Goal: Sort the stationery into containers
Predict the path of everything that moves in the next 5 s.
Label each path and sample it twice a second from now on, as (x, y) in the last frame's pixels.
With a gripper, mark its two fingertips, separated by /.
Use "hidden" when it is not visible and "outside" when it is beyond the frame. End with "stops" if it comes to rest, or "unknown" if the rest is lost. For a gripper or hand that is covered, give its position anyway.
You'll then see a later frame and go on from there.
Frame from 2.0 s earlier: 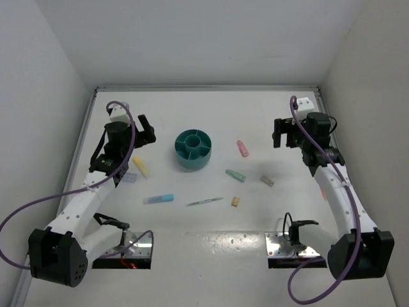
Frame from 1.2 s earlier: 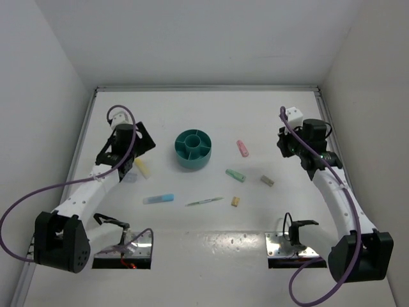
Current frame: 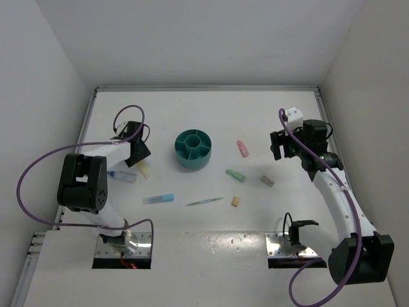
yellow highlighter: (141, 167) (142, 168) (142, 167) (153, 139) (175, 121) (185, 120) (187, 124) (188, 130) (192, 134) stops
robot's left gripper: (134, 163)/(144, 157) (135, 164)/(142, 160) (137, 162)/(140, 160) (149, 126)/(153, 124) (173, 112)/(177, 112) (184, 112)/(188, 112) (186, 116)/(190, 116) (186, 121)/(192, 121) (186, 116)/(188, 116) (153, 137)/(168, 133) (156, 196)/(166, 184)
robot's right gripper: (272, 147)/(290, 140) (272, 147)/(290, 139) (273, 146)/(291, 138) (282, 142)/(283, 142) (275, 144)/(282, 140) (274, 145)/(281, 141) (274, 145)/(281, 141) (274, 146)/(282, 141) (274, 146)/(282, 141) (265, 156)/(275, 150) (263, 158)/(265, 156)

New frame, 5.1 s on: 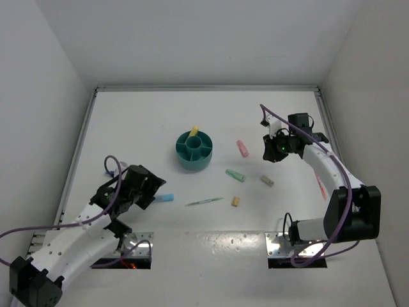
blue highlighter: (158, 199) (158, 199) (158, 199) (158, 200) (158, 161) (169, 119) (180, 118) (186, 120) (186, 126) (186, 131) (187, 134)
robot's left gripper: (154, 197)/(165, 182) (155, 202)/(163, 190) (154, 202)/(162, 191) (155, 202)/(159, 197) (163, 159)/(168, 156) (169, 112)/(173, 112) (181, 109)/(185, 110) (185, 118)/(189, 119) (185, 125)/(189, 126) (184, 127)/(189, 128) (181, 123)/(189, 125)
robot's right gripper: (263, 158)/(265, 156) (265, 153)/(267, 152) (266, 152)/(268, 150) (266, 152)/(269, 150) (266, 153)/(266, 153) (257, 171)/(258, 169) stops

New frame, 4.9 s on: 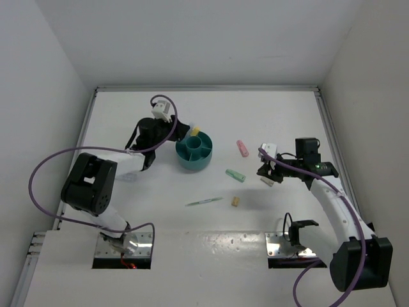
clear bottle with blue cap: (121, 176) (121, 176) (121, 176) (121, 176) (122, 175) (125, 164) (178, 129) (188, 127) (196, 126) (197, 129) (196, 134)
robot's left gripper: (181, 124)/(189, 126) (152, 128)/(165, 120) (125, 175)/(132, 162) (112, 183)/(119, 168) (117, 179)/(121, 170) (124, 159)/(128, 154) (178, 124)/(184, 125) (188, 120)/(194, 124) (197, 121)/(203, 124) (198, 123)/(203, 126) (196, 129)/(202, 132)
robot's right gripper: (257, 173)/(257, 171) (253, 179)/(260, 158) (256, 162)/(256, 162) (258, 163)/(259, 162) (260, 161)/(260, 161) (255, 169)/(265, 154) (258, 169)/(258, 169) stops

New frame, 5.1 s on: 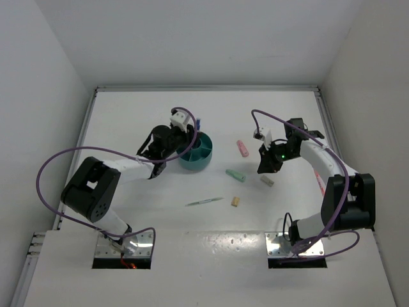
pink mini highlighter: (242, 148) (242, 148) (242, 148) (242, 148) (242, 148) (241, 148) (228, 136) (206, 122) (203, 131) hidden hidden
robot's left gripper: (196, 130)/(202, 133) (192, 131)/(201, 135) (189, 109)/(189, 109) (146, 146)/(166, 146) (144, 146)/(164, 146) (145, 146)/(164, 146) (146, 146)/(165, 146) (146, 145)/(166, 146) (147, 145)/(167, 146) (148, 145)/(167, 146) (160, 148)/(162, 148)
robot's right gripper: (257, 172)/(258, 171) (257, 172)/(258, 171) (254, 169)/(261, 161) (239, 149)/(247, 143) (239, 146)/(248, 141) (240, 146)/(243, 144) (225, 133)/(227, 130) (202, 124)/(203, 122) (199, 128)/(201, 126) (199, 135)/(202, 130) (207, 122)/(216, 114)

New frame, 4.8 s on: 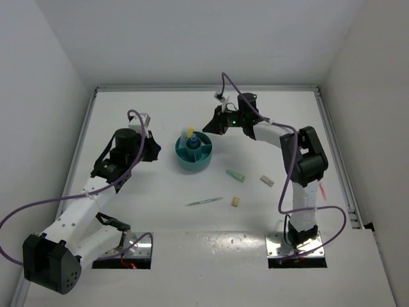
green mini highlighter: (235, 175) (235, 175) hidden (235, 175) hidden (199, 126) (197, 129) hidden (202, 143) stops
robot's left gripper: (159, 146)/(160, 146) (154, 148)/(170, 149) (154, 148)/(170, 150) (154, 149)/(170, 150) (154, 149)/(170, 150) (154, 149)/(170, 150) (153, 149)/(170, 151) (153, 149)/(170, 151) (164, 151)/(164, 151) (160, 149)/(175, 153) (157, 148)/(173, 152)
robot's right gripper: (203, 129)/(203, 129) (233, 143)/(235, 141) (236, 181)/(240, 171) (234, 177)/(237, 171) (234, 155)/(236, 151) (201, 128)/(204, 125) (194, 127)/(196, 125) (195, 135)/(199, 129) (204, 122)/(204, 122) (234, 167)/(235, 153) (220, 204)/(215, 193)

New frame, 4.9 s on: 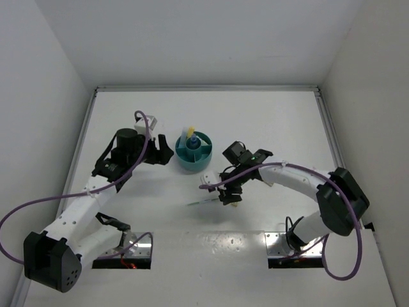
yellow highlighter: (189, 135) (189, 135) (189, 135) (189, 135) (189, 135) hidden hidden hidden hidden (181, 146) (181, 146)
blue highlighter: (183, 138) (183, 138) (183, 138) (183, 138) (183, 138) hidden (183, 138) hidden hidden (180, 152) (180, 152)
slim green pen: (204, 201) (204, 201) (204, 201) (199, 193) (191, 181) (172, 144) (174, 138) (180, 148) (185, 157) (189, 160) (190, 161)
robot's left gripper: (158, 148)/(173, 152) (154, 147)/(170, 150) (138, 143)/(156, 143) (136, 144)/(155, 143) (122, 142)/(140, 137) (121, 144)/(139, 139) (121, 144)/(139, 139) (121, 144)/(139, 139) (121, 144)/(139, 139) (132, 142)/(132, 142) (155, 149)/(172, 152)
robot's right gripper: (223, 204)/(218, 191) (204, 204)/(201, 196) (201, 206)/(199, 200) (200, 206)/(200, 205) (178, 171)/(178, 170) (162, 141)/(163, 140) (168, 131)/(168, 130) (177, 148)/(177, 148) (176, 149)/(180, 142) (198, 113)/(199, 112) (279, 139)/(289, 134)

